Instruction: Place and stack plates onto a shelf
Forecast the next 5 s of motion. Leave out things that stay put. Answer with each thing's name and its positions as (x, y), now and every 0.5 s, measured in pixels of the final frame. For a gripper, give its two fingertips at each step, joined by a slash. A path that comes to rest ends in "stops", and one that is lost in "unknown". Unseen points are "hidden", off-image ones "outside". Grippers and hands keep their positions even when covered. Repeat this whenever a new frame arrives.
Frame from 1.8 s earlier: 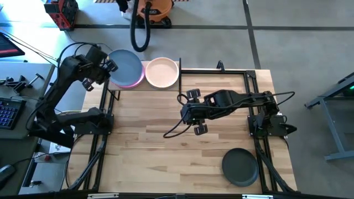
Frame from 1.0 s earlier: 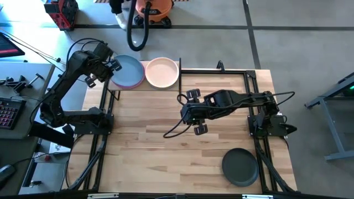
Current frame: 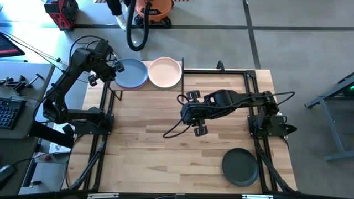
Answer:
robot's left gripper: (114, 80)/(115, 80) (114, 80)/(114, 80) (113, 81)/(116, 80) (115, 83)/(118, 82) (113, 85)/(117, 85) (117, 88)/(119, 89) (116, 90)/(118, 92) stops
robot's right gripper: (188, 118)/(187, 111) (188, 118)/(187, 111) (188, 118)/(187, 111) (192, 119)/(191, 112) (196, 124)/(198, 118) (205, 139)/(209, 134) (211, 154)/(216, 151) (216, 165)/(222, 163) (217, 169)/(223, 168) (221, 172)/(226, 171) (223, 173)/(223, 173)

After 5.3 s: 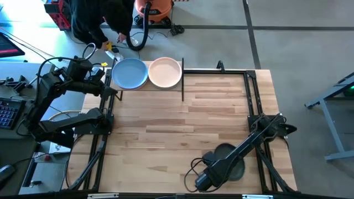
dark green plate: (229, 162) (207, 141) (179, 105) (163, 93) (154, 97) (157, 99) (160, 98) (162, 96) (161, 94) (160, 94) (155, 91)
robot's left gripper: (116, 91)/(118, 92) (117, 89)/(119, 90) (119, 90)/(122, 90) (119, 90)/(122, 89) (124, 91)/(126, 89) (137, 93)/(139, 92) (141, 96)/(143, 95) (143, 97)/(146, 96) (145, 95)/(145, 95) (144, 95)/(144, 95) (140, 93)/(140, 93)
robot's right gripper: (217, 170)/(217, 170) (200, 155)/(200, 155) (182, 124)/(182, 124) (175, 109)/(175, 109) (171, 107)/(171, 107) (172, 109)/(172, 109) (177, 110)/(177, 110) (176, 105)/(176, 105) (175, 106)/(175, 106) (175, 104)/(175, 104) (179, 100)/(176, 95)

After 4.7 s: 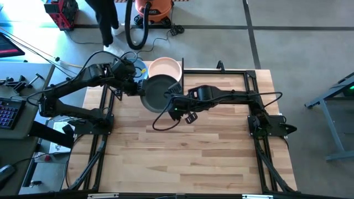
dark green plate: (160, 94) (151, 87) (137, 72) (128, 70) (129, 71) stops
robot's left gripper: (144, 95)/(144, 95) (135, 89)/(136, 89) (121, 79)/(121, 79) (110, 77)/(110, 76) (113, 77)/(113, 77) (113, 77)/(114, 76) (112, 77)/(116, 76) (114, 81)/(117, 80) (111, 81)/(115, 80) (115, 80)/(117, 80) (119, 76)/(121, 77)
robot's right gripper: (176, 104)/(174, 101) (182, 97)/(179, 91) (182, 97)/(180, 91) (182, 97)/(180, 90) (182, 97)/(180, 90) (182, 97)/(180, 90) (182, 97)/(180, 91) (182, 97)/(180, 91) (182, 98)/(180, 91) (186, 105)/(184, 99) (186, 107)/(186, 101)

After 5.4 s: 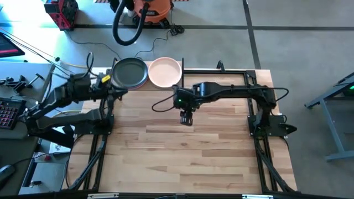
robot's left gripper: (128, 89)/(129, 90) (130, 101)/(130, 102) (137, 104)/(137, 105) (140, 103)/(140, 104) (140, 100)/(140, 101) (135, 90)/(135, 90) (134, 89)/(135, 90) (134, 89)/(135, 90) (134, 89)/(135, 90) (137, 92)/(137, 92) (137, 93)/(137, 93)
robot's right gripper: (181, 115)/(182, 109) (177, 117)/(178, 112) (183, 113)/(184, 108) (185, 114)/(186, 109) (185, 114)/(186, 108) (206, 113)/(206, 107) (218, 120)/(217, 114) stops

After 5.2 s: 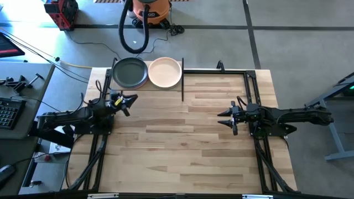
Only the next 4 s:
robot's left gripper: (138, 96)/(138, 96) (139, 103)/(139, 104) stops

